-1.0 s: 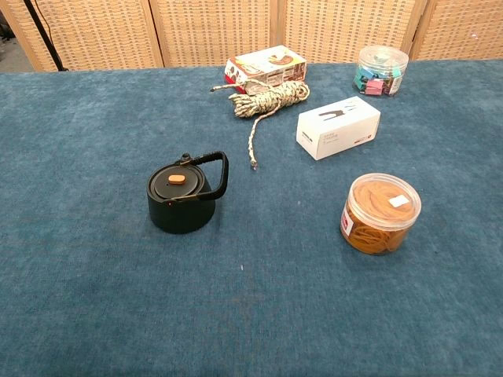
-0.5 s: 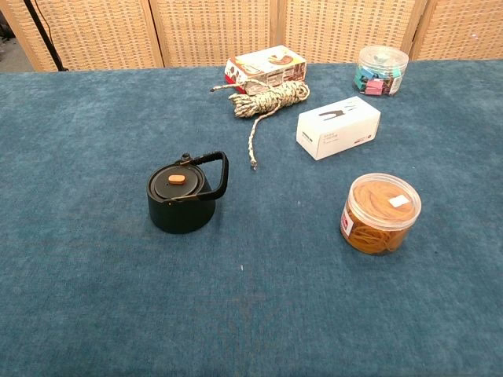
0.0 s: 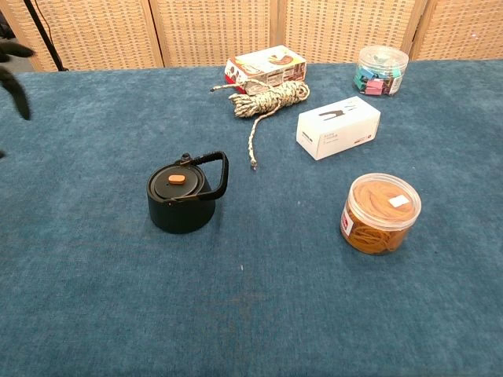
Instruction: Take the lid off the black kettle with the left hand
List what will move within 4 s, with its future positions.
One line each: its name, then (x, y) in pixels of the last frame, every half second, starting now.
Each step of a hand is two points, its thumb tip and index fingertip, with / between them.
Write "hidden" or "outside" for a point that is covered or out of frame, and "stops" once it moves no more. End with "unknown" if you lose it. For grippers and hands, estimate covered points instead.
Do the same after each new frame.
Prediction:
black kettle lid with orange knob: (176, 182) (176, 182) (176, 182) (177, 182) (174, 181) (136, 141) (113, 165) (108, 178) (107, 184)
left robot hand: (3, 154)/(27, 118) (121, 174)/(135, 152) (161, 185)/(172, 167) (171, 186)/(180, 172) (170, 185)/(177, 172) (129, 143)/(134, 131) (107, 166)/(111, 155) outside outside

